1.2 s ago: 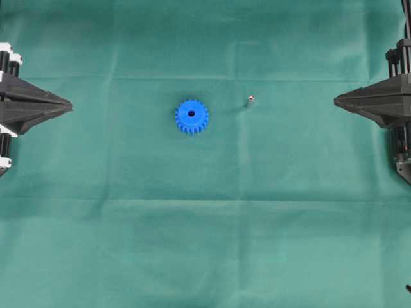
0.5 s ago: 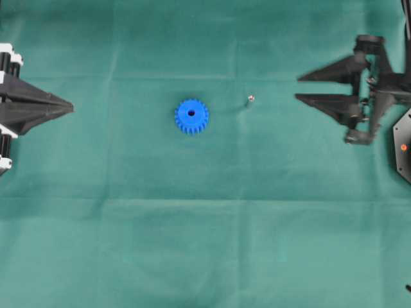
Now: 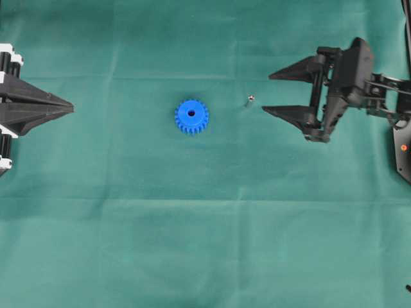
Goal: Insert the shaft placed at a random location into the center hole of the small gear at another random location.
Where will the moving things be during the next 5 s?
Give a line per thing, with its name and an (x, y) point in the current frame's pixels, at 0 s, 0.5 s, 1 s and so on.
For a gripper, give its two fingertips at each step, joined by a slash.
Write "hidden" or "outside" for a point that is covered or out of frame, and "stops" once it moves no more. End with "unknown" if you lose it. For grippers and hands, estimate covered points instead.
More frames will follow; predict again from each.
small metal shaft: (250, 101) (250, 101) (249, 101) (249, 99) (248, 94) (243, 91) (229, 95) (196, 103) (188, 104) (189, 107) (189, 109)
robot's right gripper: (260, 108)/(267, 73) (246, 110)/(254, 78) (243, 106)/(248, 84) (245, 97)/(246, 92) (243, 89)/(244, 84) (243, 87)/(244, 82) (224, 92)/(225, 86) (189, 101)/(190, 95) (181, 101)/(182, 96) (182, 105)/(183, 99) (181, 107)/(182, 102)

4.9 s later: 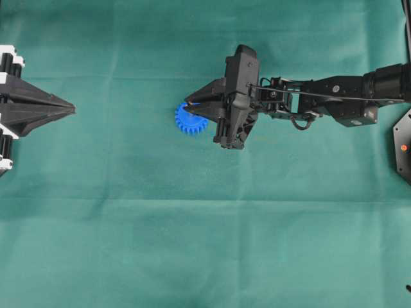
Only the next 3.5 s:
robot's right gripper: (181, 107)/(182, 101) (181, 108)/(182, 102) (182, 111)/(183, 106) (183, 113)/(183, 108) (181, 125)/(185, 97) (180, 122)/(185, 89) (185, 115)/(190, 80) (212, 117)/(217, 81)

